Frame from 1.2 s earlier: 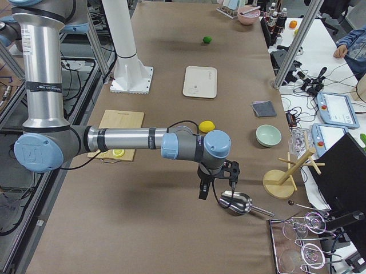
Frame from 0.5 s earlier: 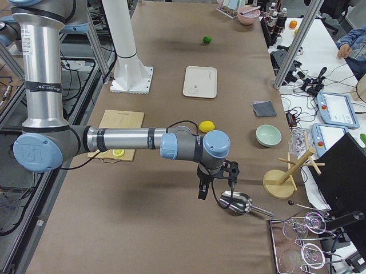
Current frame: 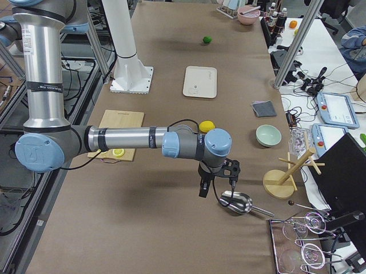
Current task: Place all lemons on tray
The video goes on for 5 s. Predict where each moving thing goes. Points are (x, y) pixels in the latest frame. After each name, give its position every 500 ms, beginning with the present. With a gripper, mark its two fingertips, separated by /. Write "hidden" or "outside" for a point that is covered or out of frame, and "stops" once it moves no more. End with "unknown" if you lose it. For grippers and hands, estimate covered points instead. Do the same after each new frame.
yellow lemon: (207, 127) (207, 127) (207, 127) (207, 127) (207, 127) (207, 127) (207, 127) (207, 127) (207, 124) (211, 109) (209, 102)
robot's left gripper: outside outside outside outside/(210, 4) (214, 16)/(215, 21) (212, 26)/(211, 32) (210, 31)/(209, 37) (208, 35)/(208, 40) (207, 37)/(206, 43) (207, 38)/(207, 41) (212, 37)/(212, 39)
robot's right gripper: (207, 172)/(203, 192) (214, 157)/(211, 174) (221, 137)/(219, 152) (218, 122)/(218, 136) (212, 117)/(213, 130) (210, 118)/(211, 130) (208, 120)/(209, 131) (207, 121)/(209, 133) (207, 122)/(208, 130) (212, 106)/(212, 115) (209, 90)/(208, 98)

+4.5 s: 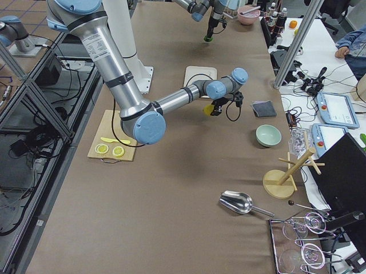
yellow lemon: (211, 110) (209, 103) (206, 95) (204, 88) stops
green lemon: (208, 38) (207, 46) (206, 54) (205, 61) hidden hidden hidden hidden (202, 73) stops
robot's left gripper: (207, 38)/(207, 41) (212, 37)/(212, 39) (208, 49)/(207, 51) (204, 63)/(203, 64) (203, 70)/(201, 71) (205, 65)/(202, 68) (217, 43)/(216, 46) (224, 18)/(222, 23) outside/(215, 6) outside outside
robot's right gripper: (212, 107)/(212, 115) (209, 90)/(208, 98) (205, 86)/(205, 93) (204, 85)/(205, 93) (204, 84)/(206, 95) (213, 82)/(213, 94) (217, 88)/(218, 101) (210, 104)/(211, 119) (210, 125)/(210, 140) (212, 145)/(211, 162) (214, 154)/(211, 171)

